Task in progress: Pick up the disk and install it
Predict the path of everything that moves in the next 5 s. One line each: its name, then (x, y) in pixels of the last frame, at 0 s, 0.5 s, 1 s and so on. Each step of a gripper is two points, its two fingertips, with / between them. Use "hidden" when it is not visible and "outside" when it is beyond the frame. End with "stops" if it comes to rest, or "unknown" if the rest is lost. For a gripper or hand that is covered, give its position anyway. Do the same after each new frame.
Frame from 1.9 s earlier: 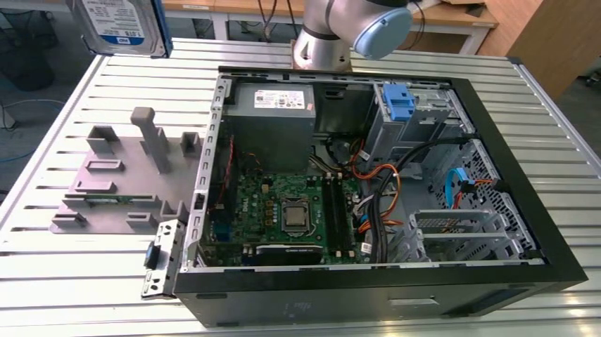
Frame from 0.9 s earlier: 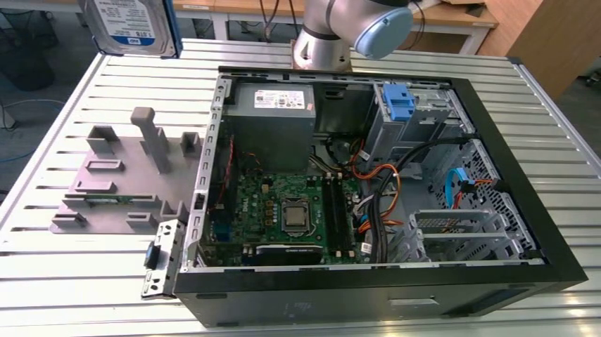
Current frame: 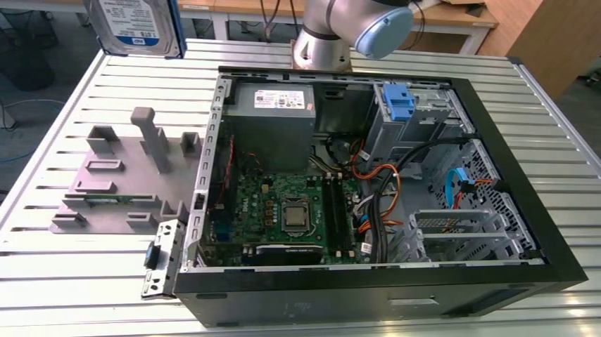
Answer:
hard disk in blue caddy: (132, 11) (142, 11) (150, 11) (158, 12) (165, 12) (167, 12) (168, 12) (170, 12) (172, 12) (177, 12) (181, 12)

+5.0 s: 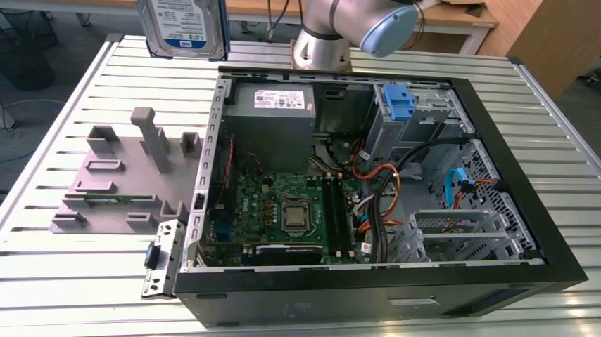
hard disk in blue caddy: (181, 12) (182, 12) (182, 12) (184, 12) (186, 12) (189, 13) (192, 13) (196, 13) (200, 13) (204, 13) (208, 13)

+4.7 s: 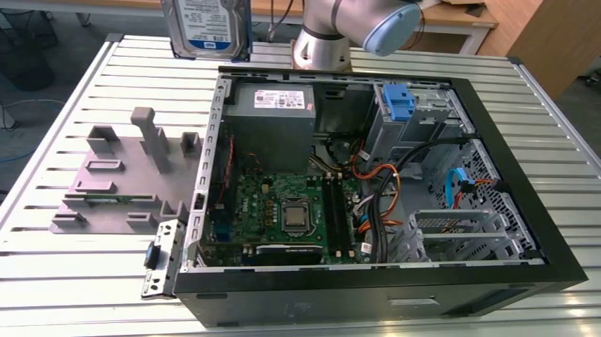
hard disk in blue caddy: (206, 13) (209, 13) (213, 13) (216, 13) (219, 13) (221, 13) (222, 13) (224, 13) (226, 13) stops

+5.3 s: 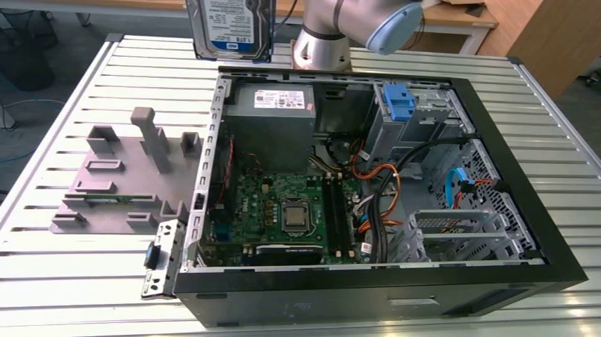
hard disk in blue caddy: (230, 13) (233, 14) (238, 14) (245, 14) (251, 14) (255, 14) (258, 14) (260, 14) (261, 16) (261, 18) (262, 22)

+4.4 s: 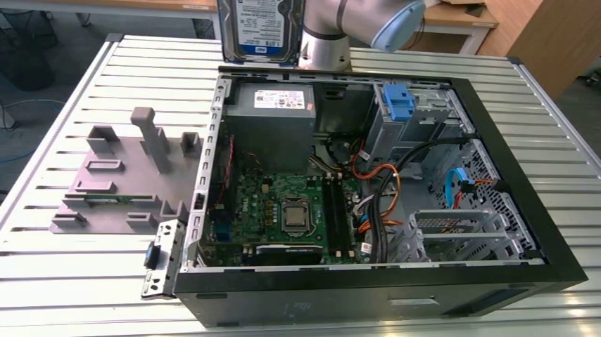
hard disk in blue caddy: (261, 17) (262, 21) (262, 26) (263, 30) (263, 36) (263, 42) stops
gripper: outside outside outside outside outside outside/(256, 6) outside/(256, 10) stops

